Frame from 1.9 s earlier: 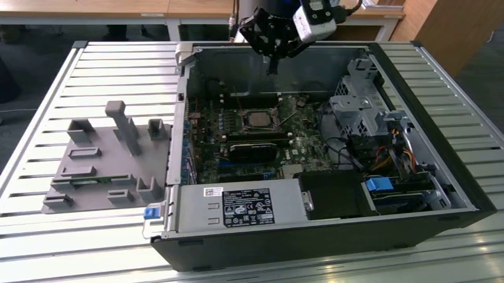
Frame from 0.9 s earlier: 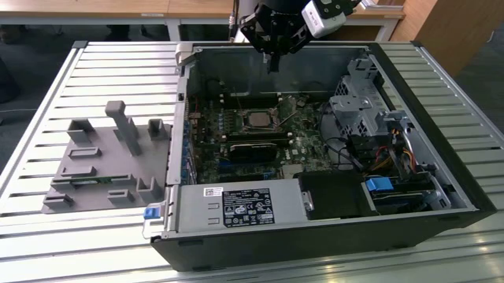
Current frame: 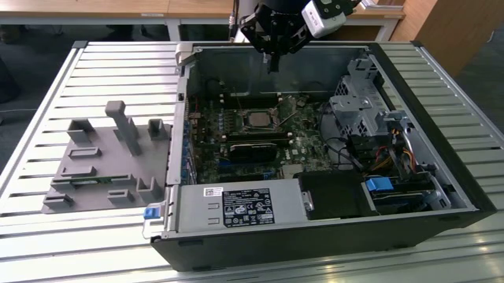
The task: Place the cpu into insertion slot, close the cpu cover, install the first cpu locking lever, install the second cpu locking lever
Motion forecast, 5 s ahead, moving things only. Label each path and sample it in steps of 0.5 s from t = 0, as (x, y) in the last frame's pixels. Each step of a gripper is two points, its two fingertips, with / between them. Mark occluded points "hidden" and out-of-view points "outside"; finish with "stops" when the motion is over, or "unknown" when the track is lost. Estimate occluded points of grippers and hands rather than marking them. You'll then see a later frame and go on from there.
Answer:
gripper: (272, 73)/(271, 73) (272, 73)/(272, 73) (272, 73)/(272, 73) (275, 75)/(275, 75) (275, 77)/(275, 77) (275, 78)/(275, 78) (276, 78)/(276, 78) stops

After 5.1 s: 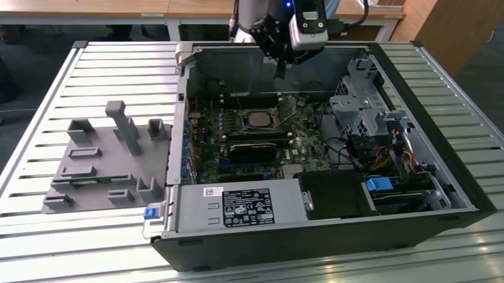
gripper: (280, 79)/(279, 79) (280, 80)/(280, 80) (282, 83)/(282, 83) (285, 86)/(284, 85) (285, 87)/(285, 87) (285, 89)/(285, 89) (286, 90)/(285, 90) (288, 91)/(288, 91) stops

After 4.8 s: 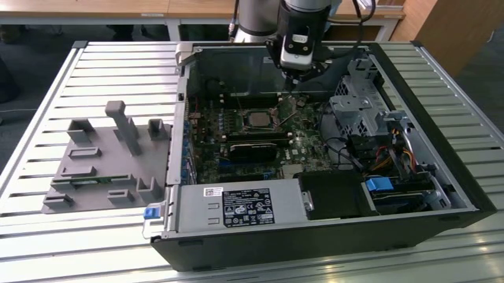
gripper: (289, 92)/(289, 92) (289, 94)/(289, 94) (291, 95)/(290, 95) (294, 95)/(294, 95) (294, 96)/(294, 96) (294, 98)/(294, 98) (294, 100)/(293, 100) stops

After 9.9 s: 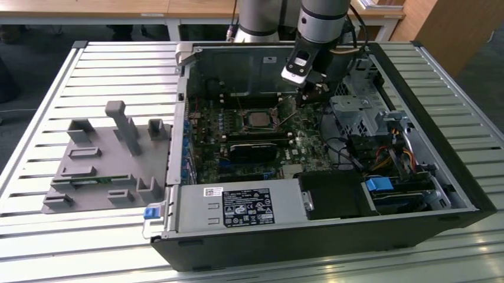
metal cpu locking lever: (287, 119) (284, 118) (282, 117) (281, 117) (279, 117) (278, 116) (276, 116) (273, 116) (271, 117) stops
gripper: (300, 106)/(300, 106) (297, 106)/(297, 106) (292, 106)/(292, 106) (291, 106)/(290, 106) (289, 106)/(289, 106) (288, 106)/(288, 106) (284, 107)/(284, 107) (278, 107)/(278, 107) (275, 108)/(275, 108) (272, 109)/(272, 109) (270, 111)/(270, 111)

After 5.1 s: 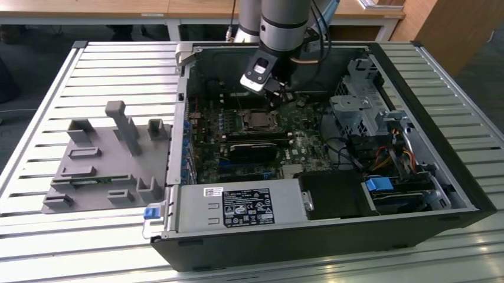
metal cpu locking lever: (268, 118) (265, 119) (263, 120) (262, 121) (260, 123) stops
gripper: (270, 112)/(270, 112) (266, 115)/(266, 115) (264, 116)/(264, 116) (260, 117)/(260, 116) (255, 118)/(255, 118) (253, 120)/(253, 120) (253, 122)/(253, 122) (253, 123)/(252, 123) (253, 124)/(252, 124) (253, 122)/(253, 122) (253, 119)/(253, 119)

